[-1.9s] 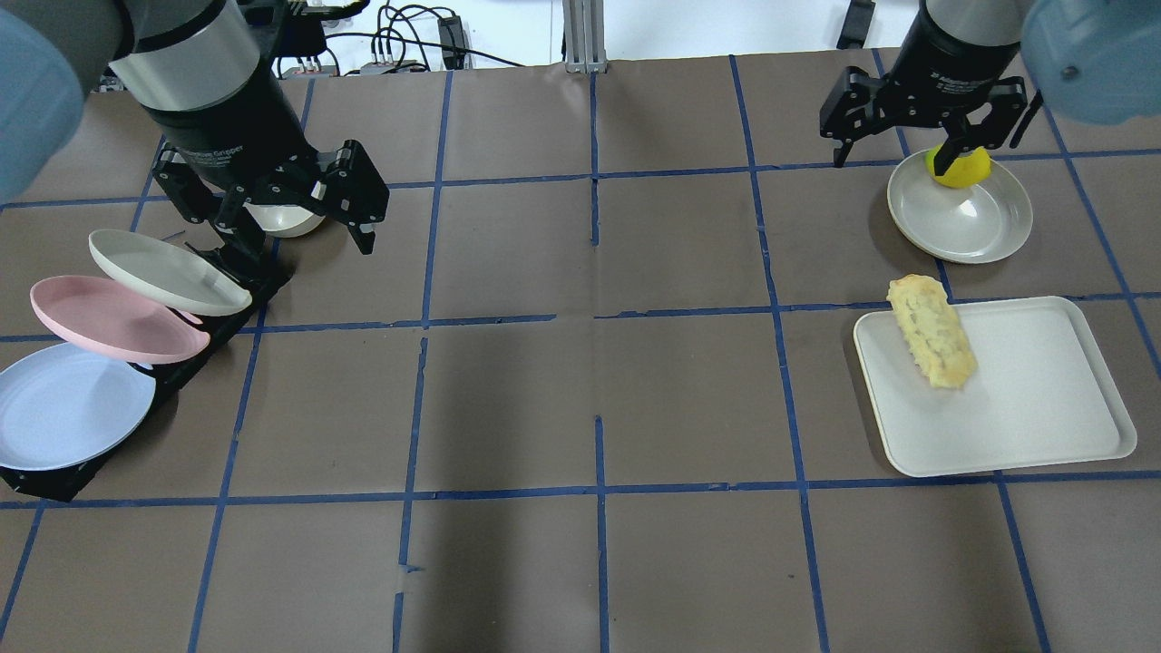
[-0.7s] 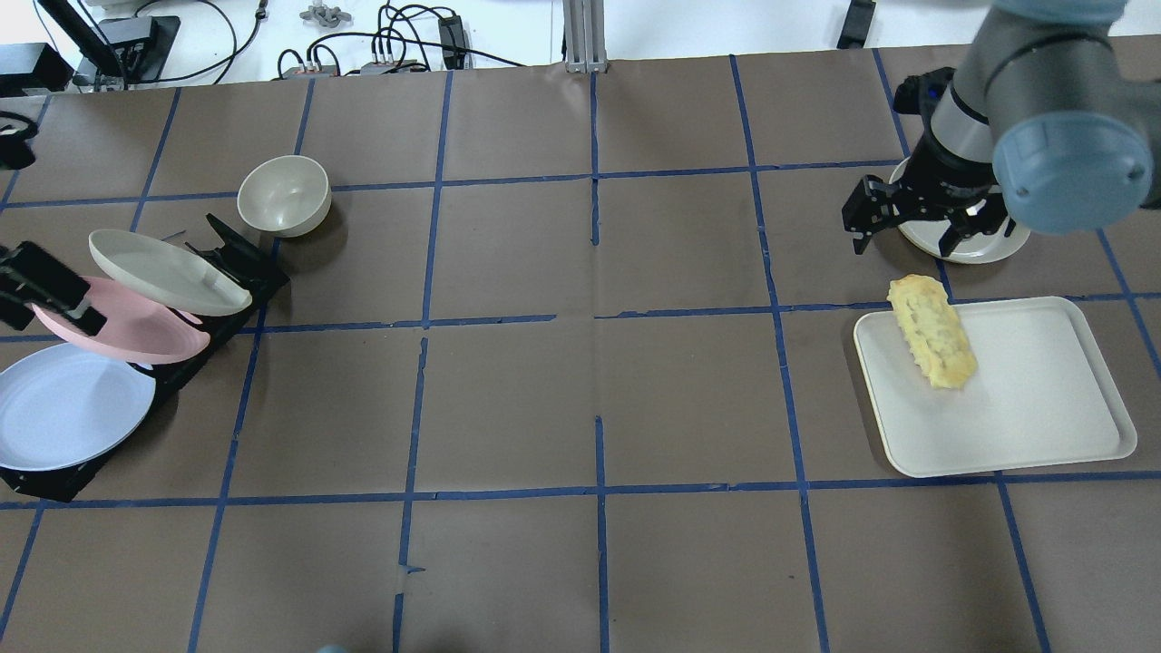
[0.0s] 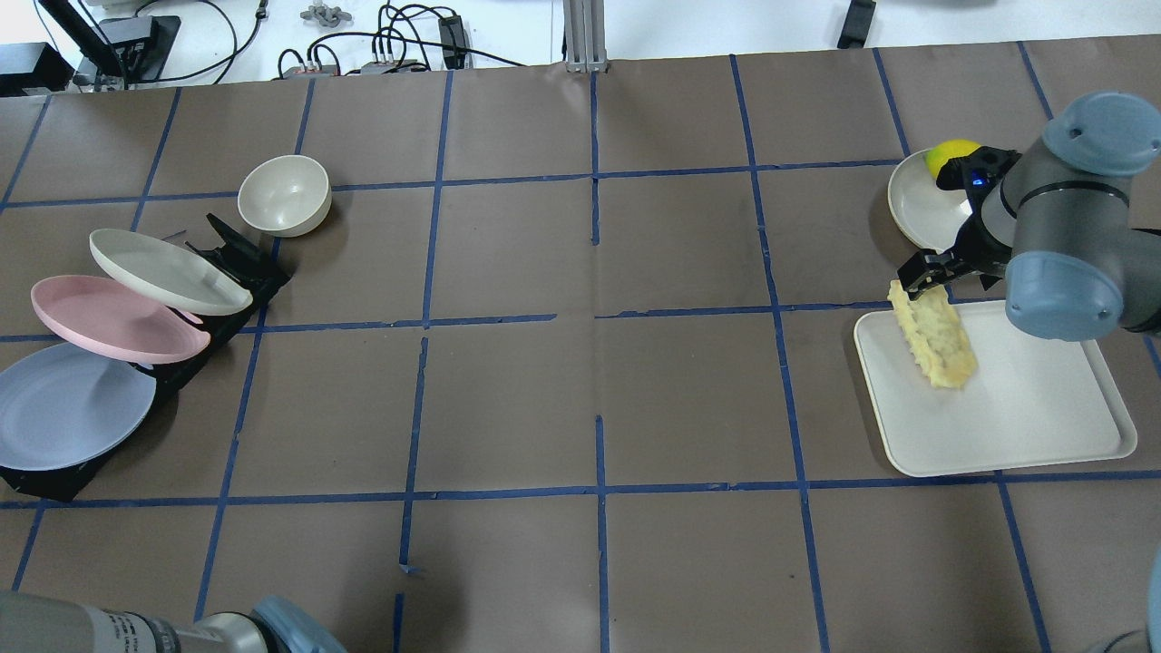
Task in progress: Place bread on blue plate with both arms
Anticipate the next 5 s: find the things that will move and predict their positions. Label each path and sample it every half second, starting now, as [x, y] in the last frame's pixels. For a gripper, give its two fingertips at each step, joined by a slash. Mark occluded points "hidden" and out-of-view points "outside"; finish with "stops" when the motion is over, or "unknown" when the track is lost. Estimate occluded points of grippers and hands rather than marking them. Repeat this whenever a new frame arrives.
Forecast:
blue plate: [69, 406] [69, 406] [69, 407] [66, 411] [59, 413] [27, 426] [40, 424] [119, 403] [418, 336] [517, 324] [594, 314]
long yellow bread: [931, 330] [931, 330] [931, 335] [932, 344] [939, 355] [986, 301] [931, 230] [898, 210] [871, 217] stops
robot's left gripper: outside outside [8, 377]/[31, 386] [30, 389]/[37, 392] [14, 381]/[16, 382] outside outside [138, 316]/[144, 317] [372, 295]/[379, 295] [502, 294]/[508, 294] [536, 282]/[545, 280]
robot's right gripper: [913, 292]/[982, 284] [903, 311]/[971, 303] [897, 322]/[964, 315] [898, 338]/[956, 332] [924, 355]/[936, 355] [966, 301]/[980, 302] [929, 221]/[942, 222] [857, 207]/[870, 208] stops

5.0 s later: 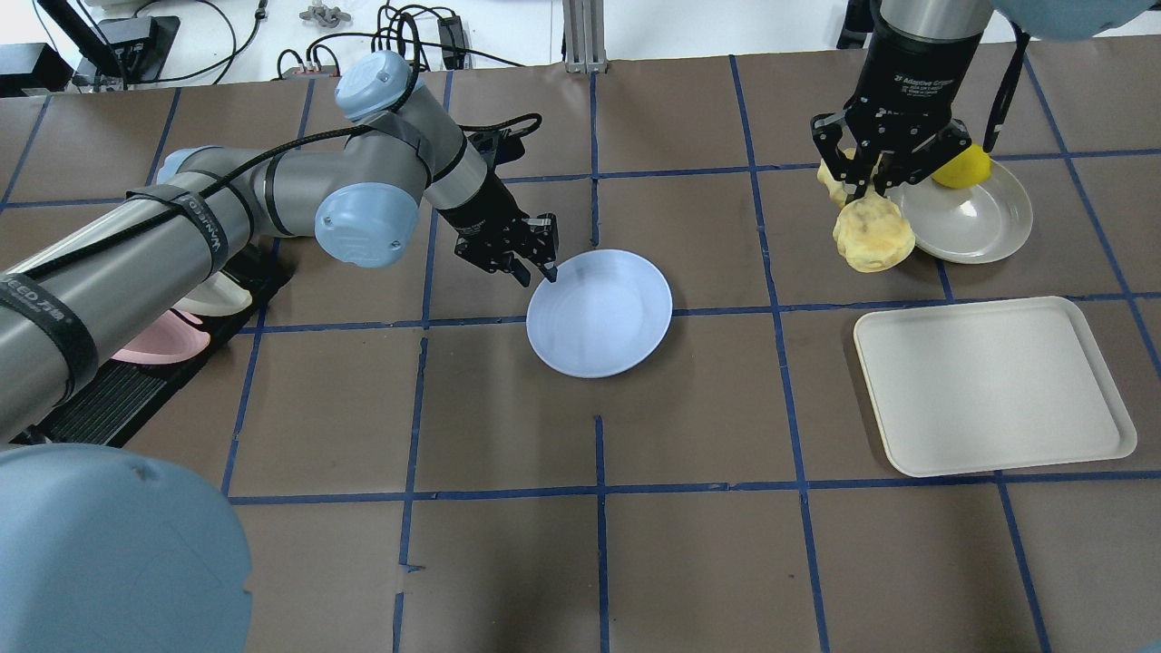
long yellow bread: [867, 218] [757, 221] [645, 249] [564, 270] [588, 273] stops
robot's left gripper: [534, 281]/[547, 279] [438, 261]/[503, 252] [289, 260]/[377, 264] [230, 238]/[331, 251] [267, 211]/[361, 222] [274, 219]/[367, 227] [262, 235]/[359, 239] [262, 234]/[359, 236] [259, 232]/[357, 234] [262, 235]/[358, 238] [249, 224]/[346, 230]
robot's right gripper: [852, 212]/[864, 213] [759, 210]/[770, 212] [600, 236]/[609, 238] [566, 252]/[578, 255] [559, 239]/[604, 248] [613, 203]/[684, 210] [709, 163]/[788, 166] [819, 151]/[904, 151] [870, 163]/[963, 166] [864, 178]/[959, 185] [840, 192]/[935, 199]

